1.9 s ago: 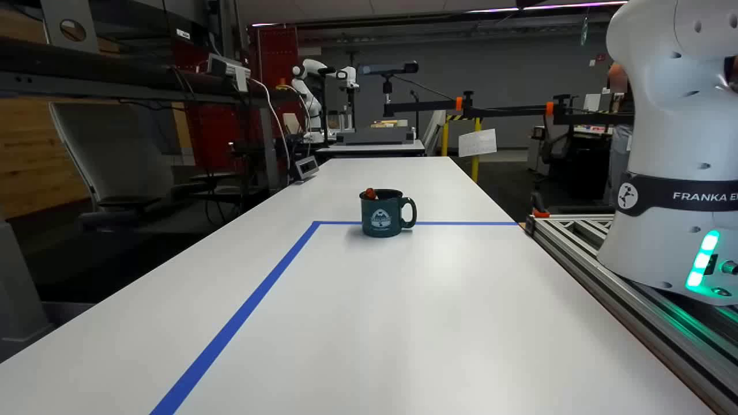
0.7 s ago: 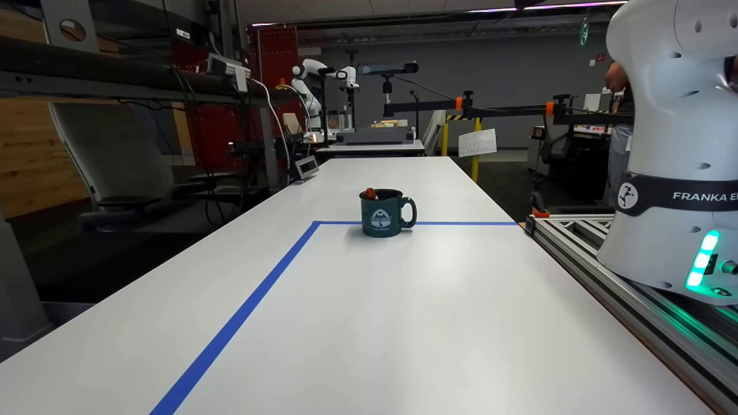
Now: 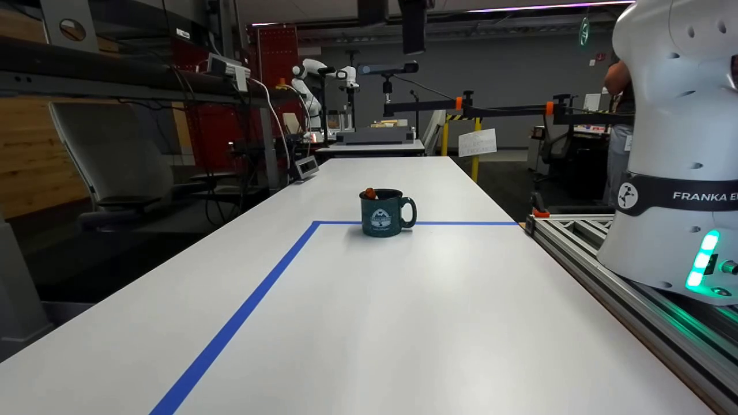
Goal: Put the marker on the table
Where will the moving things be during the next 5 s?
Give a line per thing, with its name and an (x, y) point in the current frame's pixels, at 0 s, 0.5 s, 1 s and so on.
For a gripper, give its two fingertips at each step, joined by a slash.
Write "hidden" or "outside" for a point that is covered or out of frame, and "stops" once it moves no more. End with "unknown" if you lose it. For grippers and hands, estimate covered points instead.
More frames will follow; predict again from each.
gripper: (412, 54)/(376, 30) (378, 69)/(330, 60) (372, 78)/(326, 78) (368, 118)/(325, 121) (377, 136)/(333, 140) (387, 142)/(344, 145) (386, 146)/(343, 150) (383, 154)/(339, 158) (382, 162)/(341, 165) (380, 172)/(342, 173) (382, 183)/(348, 182)

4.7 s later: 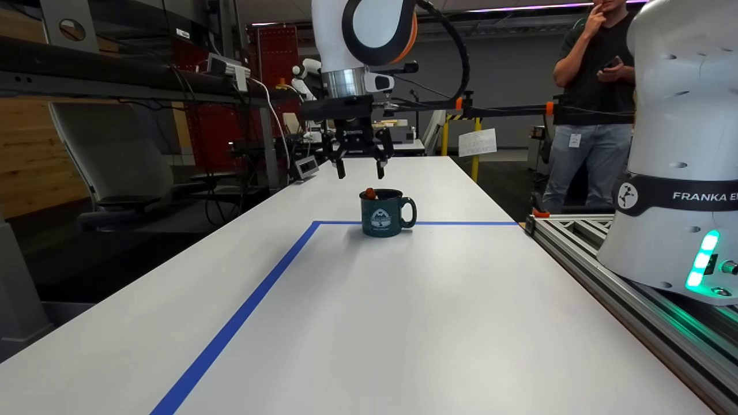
red-capped marker: (377, 209) (377, 209) (377, 209) (377, 209) (377, 209) (378, 203) (379, 195) (374, 182) (358, 180) (341, 196) (340, 224)
gripper: (380, 177)/(344, 177) (382, 187)/(349, 185) (377, 192)/(353, 189) (370, 194)/(363, 193) (376, 193)/(364, 191) (373, 193)/(368, 192) (375, 188)/(370, 187) (372, 162)/(365, 162) (361, 156)/(352, 155) (348, 183)/(339, 182) (351, 215)/(342, 213)

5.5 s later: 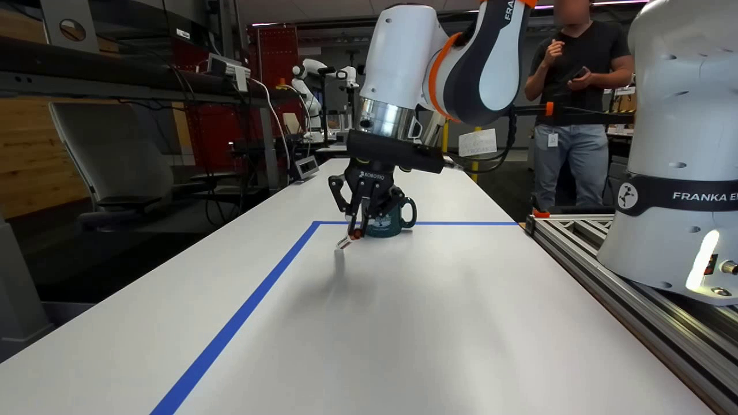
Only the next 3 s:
red-capped marker: (348, 239) (367, 253) (370, 258) stops
gripper: (359, 234)/(350, 233) (375, 260)/(366, 260) (388, 259)/(358, 261) (392, 212)/(344, 220) (385, 189)/(345, 203) stops

